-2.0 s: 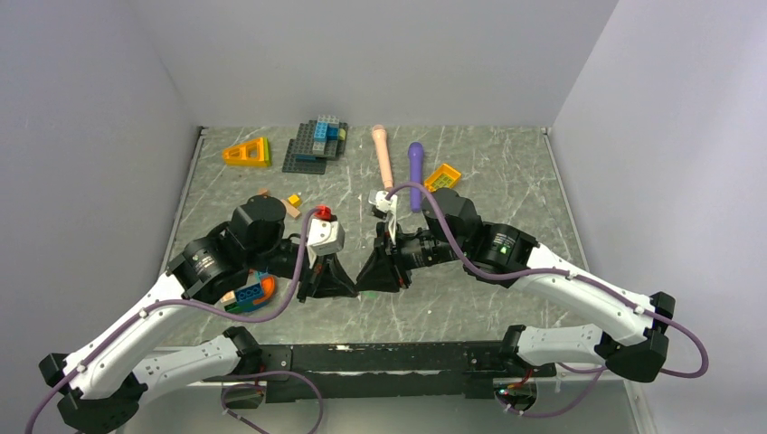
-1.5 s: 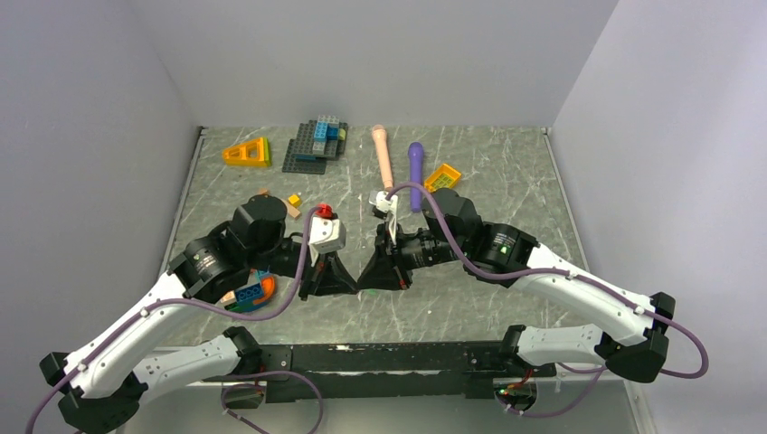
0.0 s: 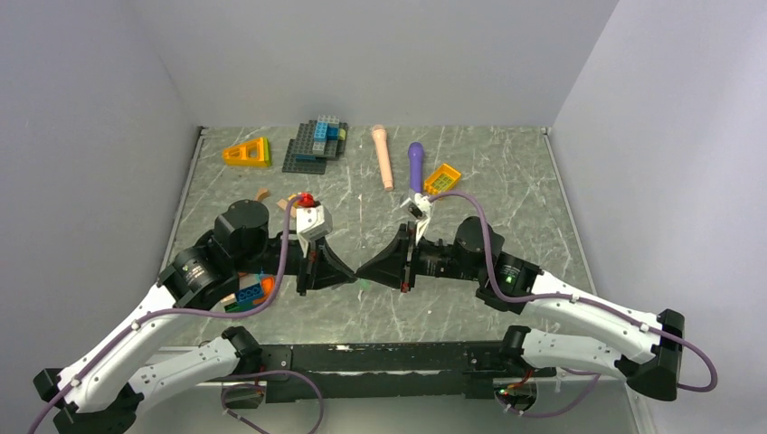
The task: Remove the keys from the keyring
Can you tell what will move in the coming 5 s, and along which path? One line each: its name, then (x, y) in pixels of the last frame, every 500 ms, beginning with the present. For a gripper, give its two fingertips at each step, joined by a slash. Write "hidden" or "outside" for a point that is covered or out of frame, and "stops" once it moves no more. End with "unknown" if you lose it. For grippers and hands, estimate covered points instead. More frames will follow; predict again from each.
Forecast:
keyring with key and green tag: (360, 282) (358, 275) (354, 269) (349, 265) (344, 252) (340, 255) (344, 280) (346, 295) stops
robot's left gripper: (354, 277)/(354, 277) (354, 269)/(354, 269) (349, 261)/(349, 261) (347, 255)/(347, 255) (341, 238)/(341, 238) (340, 244)/(340, 244) (342, 280)/(342, 280) (344, 288)/(344, 288) stops
robot's right gripper: (356, 271)/(356, 271) (357, 264)/(357, 264) (354, 258)/(354, 258) (354, 254)/(354, 254) (351, 265)/(351, 265) (359, 272)/(363, 261) (367, 279)/(370, 259) (359, 291)/(359, 275) (356, 300)/(354, 282) (351, 298)/(349, 285) (347, 295)/(346, 291)

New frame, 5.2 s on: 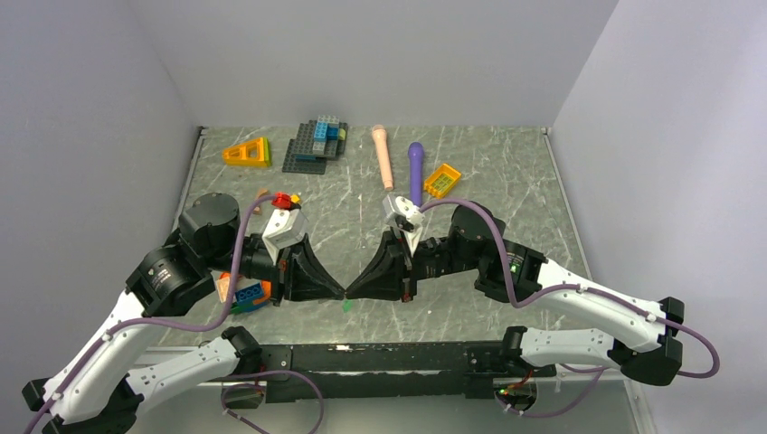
keyring with key and green tag: (345, 301) (346, 290) (344, 277) (341, 267) (338, 263) (337, 260) (334, 256) (328, 239) (323, 229) (319, 230) (319, 234)
robot's left gripper: (344, 293)/(344, 293) (344, 284)/(344, 284) (343, 267)/(343, 267) (341, 257)/(341, 257) (337, 251)/(337, 251) (334, 247)/(334, 248) (331, 245)/(331, 245) (322, 227)/(322, 227) (315, 222)/(315, 222) (310, 223)/(310, 223) (310, 227)/(310, 227)
robot's right gripper: (346, 293)/(346, 292) (345, 284)/(345, 284) (345, 267)/(345, 267) (343, 259)/(343, 258) (340, 253)/(340, 253) (339, 250)/(339, 249) (336, 247)/(336, 247) (326, 265)/(326, 264) (323, 270)/(324, 267) (317, 294)/(338, 256) (310, 285)/(335, 250)

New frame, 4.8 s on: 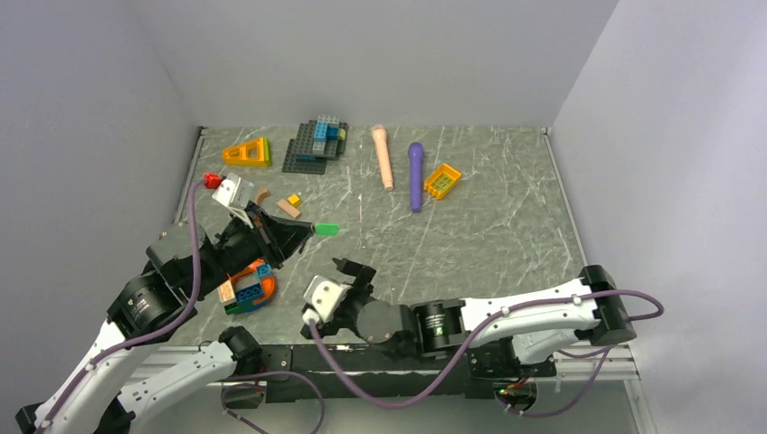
keyring with key and green tag: (320, 233) (316, 236) (318, 236) (318, 236) (317, 235) (316, 235) (315, 233) (314, 232) (317, 236) (319, 244) (320, 254)
robot's left gripper: (312, 226)/(312, 226) (309, 230)/(309, 230) (309, 230)/(309, 230) (311, 230)/(311, 230) (313, 230)/(313, 230) (313, 229)/(313, 229) (313, 228)/(313, 228) (314, 228)/(314, 228) (318, 231)/(318, 231) (319, 240)/(319, 240) (319, 253)/(319, 253)
robot's right gripper: (310, 298)/(332, 258) (315, 271)/(341, 240) (317, 258)/(341, 228) (318, 250)/(334, 229) (315, 249)/(326, 234) (314, 241)/(322, 232) (311, 236)/(321, 225) (317, 228)/(318, 228) (321, 232)/(321, 232) (320, 243)/(321, 243) (320, 256)/(320, 255)

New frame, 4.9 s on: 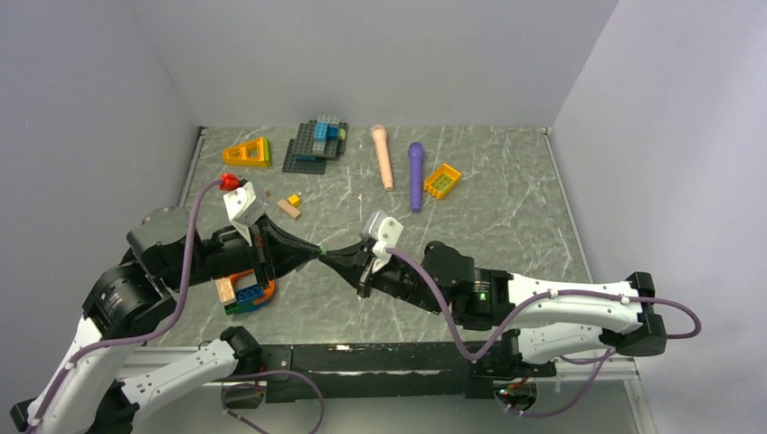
keyring with key and green tag: (320, 253) (319, 262) (323, 263) (324, 263) (324, 264) (324, 266) (323, 269) (323, 273) (322, 279) stops
robot's left gripper: (319, 251)/(319, 251) (319, 259)/(319, 259) (318, 257)/(318, 257) (318, 260)/(318, 260) (321, 263)/(321, 263) (320, 263)/(320, 263) (320, 264)/(320, 264) (320, 269)/(320, 269) (319, 272)/(319, 272) stops
robot's right gripper: (320, 254)/(320, 254) (320, 262)/(320, 262) (328, 263)/(328, 262) (324, 281)/(337, 249) (319, 262)/(331, 238) (321, 257)/(326, 247) (323, 255)/(325, 250) (321, 261)/(323, 256) (322, 269)/(325, 260) (323, 274)/(326, 264) (323, 272)/(323, 272)

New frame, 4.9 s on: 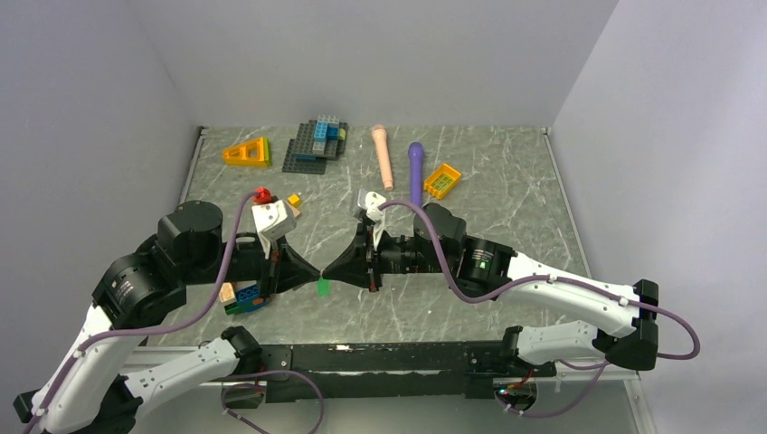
keyring with key and green tag: (322, 284) (320, 290) (315, 287) (315, 280) (314, 273) (313, 268) (312, 258) (304, 262) (310, 272) stops
robot's left gripper: (319, 275)/(319, 275) (319, 281)/(319, 281) (321, 277)/(321, 277) (323, 270)/(323, 270) (322, 261)/(322, 261) (318, 255)/(318, 255) (310, 245)/(310, 245) (305, 257)/(305, 257) (310, 267)/(310, 267) stops
robot's right gripper: (323, 272)/(323, 271) (322, 277)/(322, 277) (322, 274)/(322, 274) (325, 269)/(325, 268) (325, 263)/(325, 263) (322, 259)/(322, 259) (314, 284)/(323, 257) (331, 283)/(339, 249) (316, 274)/(322, 252) (312, 275)/(316, 260) (312, 274)/(312, 271)

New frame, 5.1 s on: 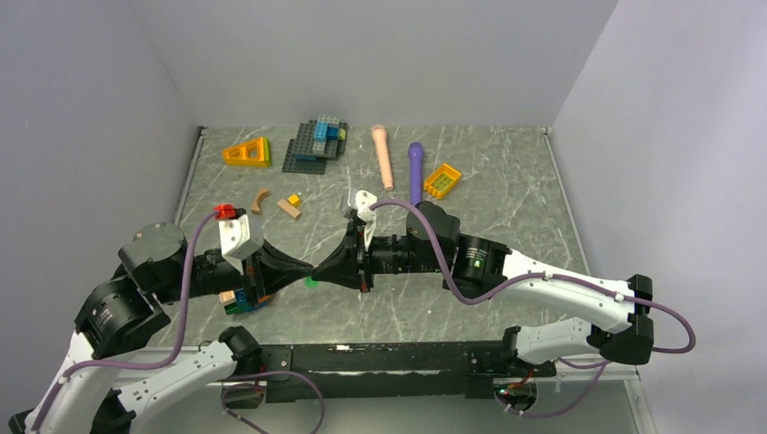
keyring with key and green tag: (310, 278) (316, 279) (323, 277) (321, 274) (322, 273) (325, 273) (327, 273) (330, 266) (327, 273) stops
robot's left gripper: (313, 269)/(313, 269) (319, 270)/(319, 270) (333, 266)/(333, 266) (334, 257)/(334, 257) (331, 256)/(331, 256) (332, 255)/(332, 255) (332, 252)/(333, 255) (308, 229)/(321, 255) (318, 252)/(322, 280) (333, 262)/(334, 270) (336, 269)/(336, 269)
robot's right gripper: (312, 273)/(312, 272) (317, 276)/(317, 275) (326, 275)/(326, 274) (323, 269)/(323, 268) (324, 269)/(324, 269) (328, 268)/(328, 267) (330, 268)/(330, 267) (335, 264)/(335, 263) (333, 272)/(333, 271) stops

